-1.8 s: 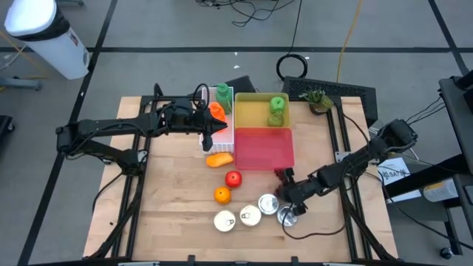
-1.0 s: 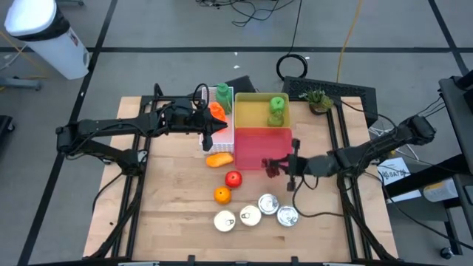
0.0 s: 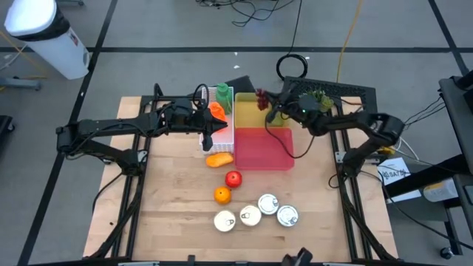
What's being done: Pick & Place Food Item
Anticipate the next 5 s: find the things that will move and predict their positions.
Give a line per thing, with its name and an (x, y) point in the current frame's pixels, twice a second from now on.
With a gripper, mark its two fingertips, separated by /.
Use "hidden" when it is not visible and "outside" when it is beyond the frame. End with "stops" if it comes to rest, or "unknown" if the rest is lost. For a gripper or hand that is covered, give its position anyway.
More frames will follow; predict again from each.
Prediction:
purple grapes: (262, 100) (262, 101) (262, 109) (259, 117) stops
red apple: (234, 179) (234, 179) (234, 179) (234, 179) (234, 179) (234, 179) (234, 180) (237, 179) (247, 168) (266, 164) (267, 157)
robot's right gripper: (264, 92)/(264, 92) (263, 95)/(263, 95) (261, 97)/(264, 94) (255, 104)/(261, 96) (246, 142)/(249, 131) (236, 180)/(234, 165) (233, 188)/(229, 173) (235, 187)/(232, 174) (244, 174)/(242, 160) (275, 167)/(269, 152) (273, 164)/(268, 149)

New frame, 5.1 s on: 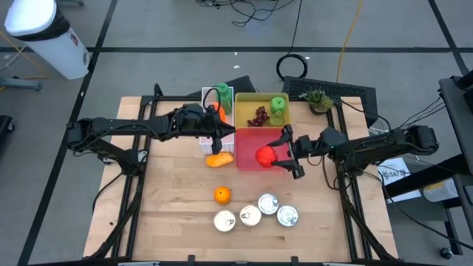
red apple: (266, 156) (262, 146) (258, 145) (253, 145) (248, 144) (237, 141) (240, 151) (238, 157) (238, 155) (242, 138) (248, 134)
robot's left gripper: (235, 129)/(236, 131) (247, 129)/(250, 144) (255, 141)/(254, 161) (255, 139)/(256, 160) (254, 138)/(256, 156) (239, 135)/(242, 150) (243, 144)/(244, 160) (242, 152)/(241, 167) (244, 150)/(243, 168) (236, 131)/(240, 150) (240, 136)/(242, 157)
robot's right gripper: (270, 161)/(267, 146) (264, 151)/(264, 137) (265, 149)/(265, 135) (258, 146)/(259, 132) (252, 149)/(253, 134) (255, 147)/(258, 131) (250, 158)/(254, 143) (238, 163)/(243, 150) (238, 160)/(243, 148) (243, 142)/(249, 129) (252, 138)/(252, 127)

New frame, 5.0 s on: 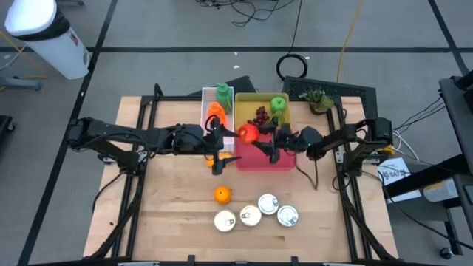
red apple: (248, 134) (249, 145) (245, 151) (241, 155) (239, 157) (232, 127) (244, 106) (250, 111) (248, 117) (248, 120) (248, 121)
robot's left gripper: (240, 136)/(242, 157) (239, 134)/(240, 155) (240, 139)/(240, 159) (243, 145)/(241, 165) (246, 149)/(243, 166) (232, 121)/(236, 136) (243, 99)/(247, 112) (249, 105)/(253, 115) (245, 114)/(248, 123) (245, 118)/(248, 128) (243, 118)/(247, 128)
robot's right gripper: (252, 138)/(252, 127) (254, 150)/(250, 139) (251, 156)/(246, 144) (247, 162)/(242, 149) (245, 163)/(241, 151) (248, 157)/(244, 140) (260, 144)/(260, 126) (264, 144)/(265, 126) stops

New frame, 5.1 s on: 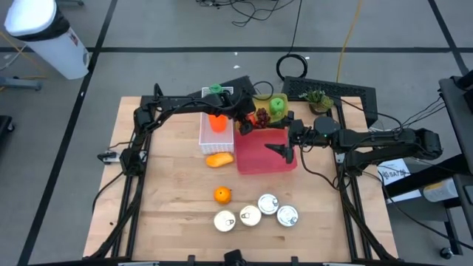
round orange: (222, 195) (222, 195) (222, 195) (222, 195) (222, 195) (222, 195) (223, 195) (223, 195) (226, 187) (231, 174) (230, 162)
robot's left gripper: (243, 118)/(247, 128) (241, 117)/(246, 128) (242, 116)/(246, 127) (244, 109)/(248, 121) (236, 135)/(234, 150) (219, 175)/(216, 189) (225, 185)/(220, 200) (226, 188)/(220, 202) (225, 188)/(221, 199) (232, 167)/(229, 179) (225, 140)/(221, 152)
robot's right gripper: (264, 144)/(265, 126) (264, 144)/(265, 126) (264, 144)/(265, 126) (264, 143)/(265, 126) (265, 157)/(264, 140) (262, 158)/(261, 140) (261, 159)/(260, 140) (261, 159)/(260, 140) (261, 159)/(260, 140) (260, 156)/(261, 137) (260, 155)/(261, 136)

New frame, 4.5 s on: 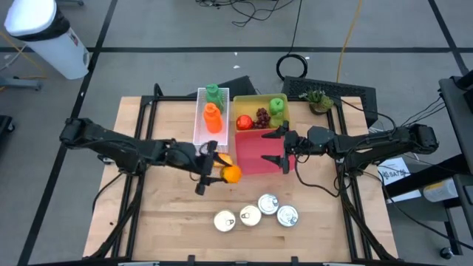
round orange: (231, 174) (230, 162) (229, 151) (228, 149) (229, 148) (238, 126) (251, 91) (253, 98) (256, 105) stops
robot's left gripper: (232, 167)/(229, 179) (225, 140)/(221, 152) (225, 139)/(222, 151) (226, 139)/(222, 151) (226, 133)/(223, 147) (222, 109)/(224, 129) (221, 110)/(225, 127) stops
robot's right gripper: (260, 156)/(261, 137) (260, 155)/(261, 136) (244, 159)/(249, 140) (227, 158)/(233, 140) (227, 155)/(233, 140) (239, 126)/(247, 112) (249, 99)/(255, 87) (249, 112)/(255, 102) (256, 118)/(262, 109) (257, 125)/(263, 112) (256, 121)/(262, 106)

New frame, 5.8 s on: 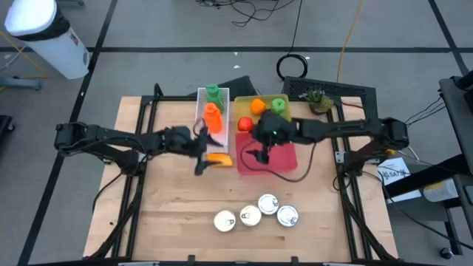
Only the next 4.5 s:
yellow-orange mango: (220, 160) (221, 159) (222, 159) (221, 159) (220, 160) (223, 161) (226, 161) (228, 161) stops
robot's left gripper: (224, 147)/(222, 162) (220, 160)/(219, 175) (219, 158)/(219, 173) (222, 159)/(222, 172) (216, 169)/(216, 182) (219, 170)/(218, 183) (217, 160)/(220, 171) (220, 161)/(223, 172) (224, 164)/(227, 174) (231, 158)/(233, 169)

